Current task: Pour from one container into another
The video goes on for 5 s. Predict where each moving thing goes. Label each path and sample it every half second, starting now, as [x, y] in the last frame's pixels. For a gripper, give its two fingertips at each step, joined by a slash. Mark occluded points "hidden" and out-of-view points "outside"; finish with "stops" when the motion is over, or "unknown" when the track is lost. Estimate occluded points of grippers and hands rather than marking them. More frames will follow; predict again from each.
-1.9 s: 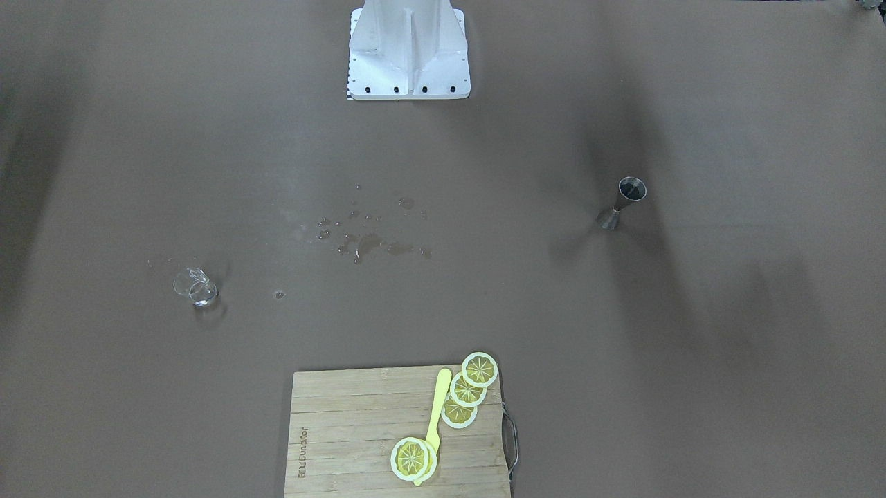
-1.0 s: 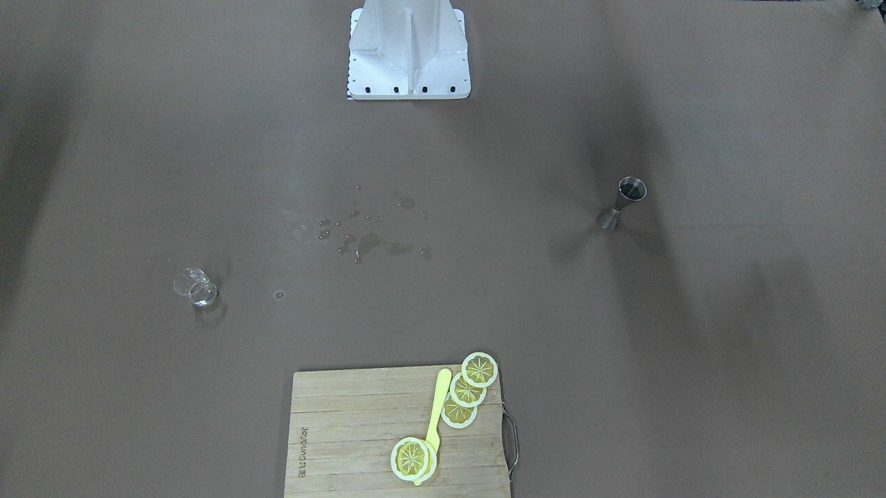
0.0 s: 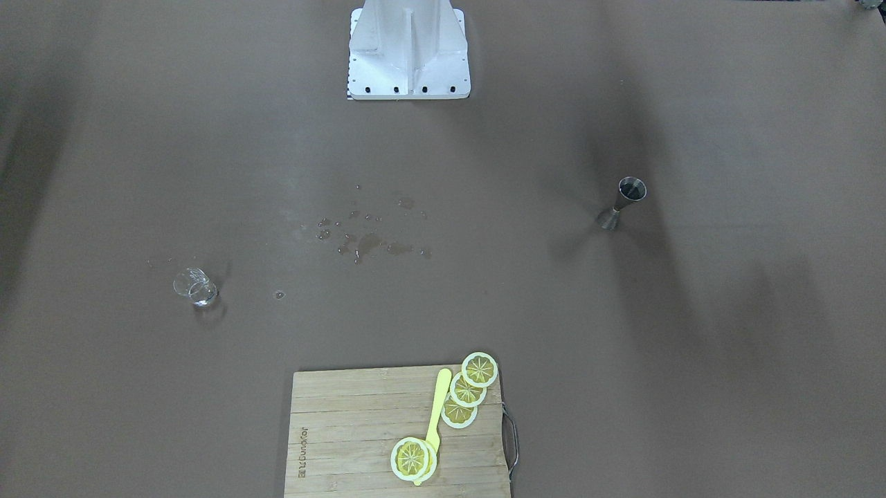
robot's left gripper: outside outside outside outside [867, 158]/[816, 166] [786, 116]/[733, 127] [695, 104]/[645, 113] [657, 99]/[614, 106] [635, 104]/[592, 109] [648, 126]/[602, 131] [645, 158]/[600, 163]
robot's right gripper: outside outside outside outside outside [16, 218]/outside [57, 212]/[2, 253] [89, 229]/[47, 276] [106, 249]/[75, 298] [114, 231]/[88, 281] [119, 221]/[96, 272]

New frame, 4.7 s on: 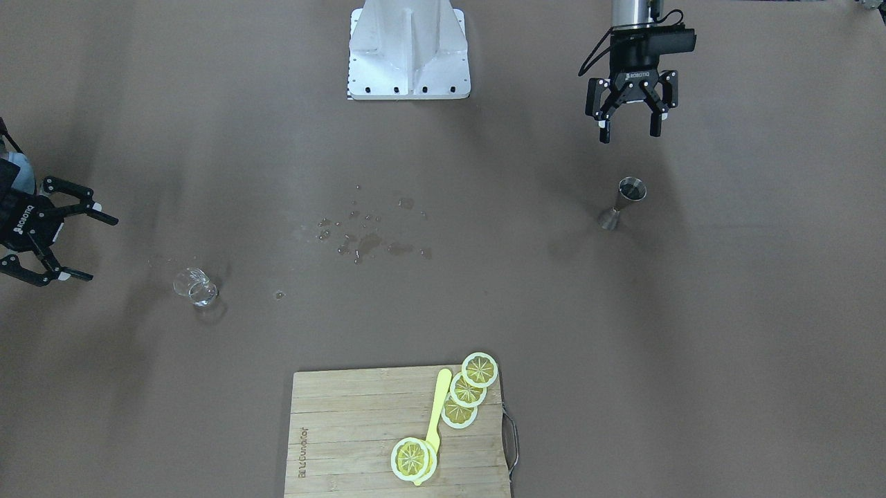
robot's left gripper: [653, 139]/[606, 145] [636, 165]/[594, 170] [633, 172]/[590, 177] [630, 183]/[588, 188] [636, 190]/[594, 196] [626, 196]/[585, 202] [632, 201]/[592, 206] [640, 206]/[602, 212] [643, 210]/[609, 216] [641, 213]/[613, 217] [630, 218]/[617, 221]
robot's right gripper: [116, 225]/[92, 276] [121, 223]/[99, 274] [153, 234]/[132, 281] [174, 248]/[154, 294] [181, 259]/[162, 305] [184, 261]/[166, 306] [193, 260]/[177, 305] [197, 263]/[181, 308] [203, 265]/[187, 310] [208, 266]/[192, 310] [210, 266]/[194, 310]

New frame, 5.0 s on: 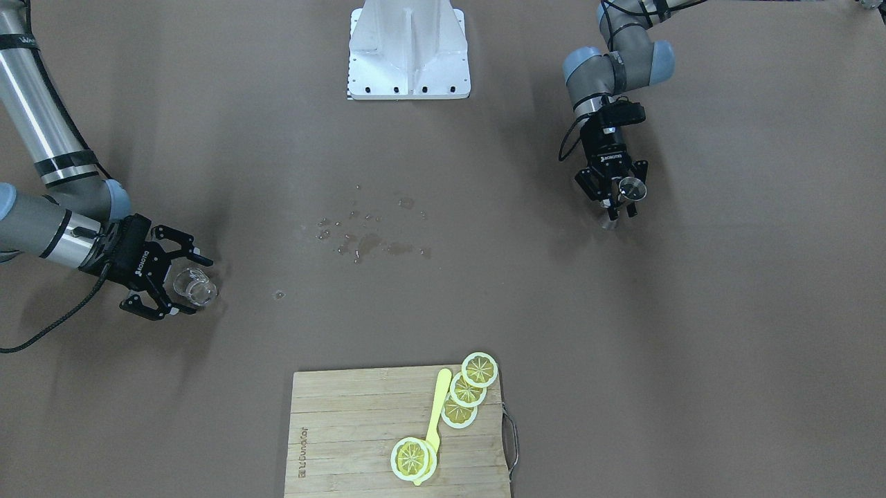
small clear glass measuring cup: [197, 288] [197, 287] [197, 286] [198, 284] [189, 288] [179, 293] [169, 297] [180, 274] [192, 250] [203, 229] [215, 213]
steel double-cone jigger: [622, 203] [618, 202] [611, 201] [557, 213] [526, 207] [496, 200] [465, 194] [446, 179] [428, 163] [418, 156] [419, 158]
robot's left gripper: [632, 218]/[615, 221] [633, 219]/[623, 221] [616, 220]/[605, 220] [555, 234]/[544, 232] [502, 244]/[491, 240] [484, 235]/[474, 230] [459, 216]/[451, 209] [441, 199]/[434, 190] [412, 179]/[407, 171] stops
robot's right gripper: [210, 266]/[194, 310] [211, 268]/[196, 309] [213, 273]/[201, 305] [213, 277]/[204, 302] [201, 279]/[191, 305] [183, 288]/[171, 314] [191, 295]/[175, 323] [213, 271]/[194, 300] [223, 246]/[203, 275] [220, 230]/[200, 259] [219, 223]/[198, 252]

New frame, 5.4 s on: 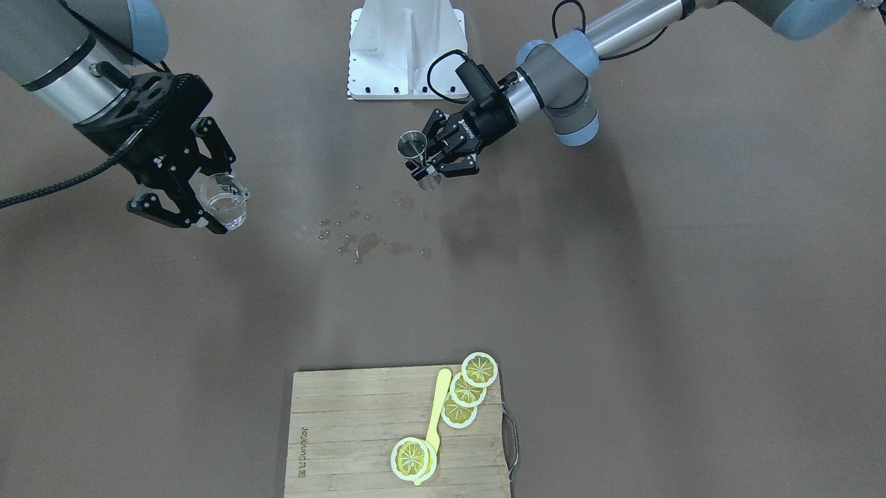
small clear glass measuring cup: [224, 201] [274, 174] [324, 147] [352, 142] [366, 146] [377, 151] [379, 153] [381, 155] stops
robot's right gripper: [242, 204]/[224, 232] [290, 166]/[281, 193] [330, 149]/[326, 175] [352, 149]/[350, 174] [365, 149]/[363, 173] [369, 157]/[367, 181] [366, 159]/[363, 183] [368, 160]/[366, 184] [374, 160]/[373, 184] stops

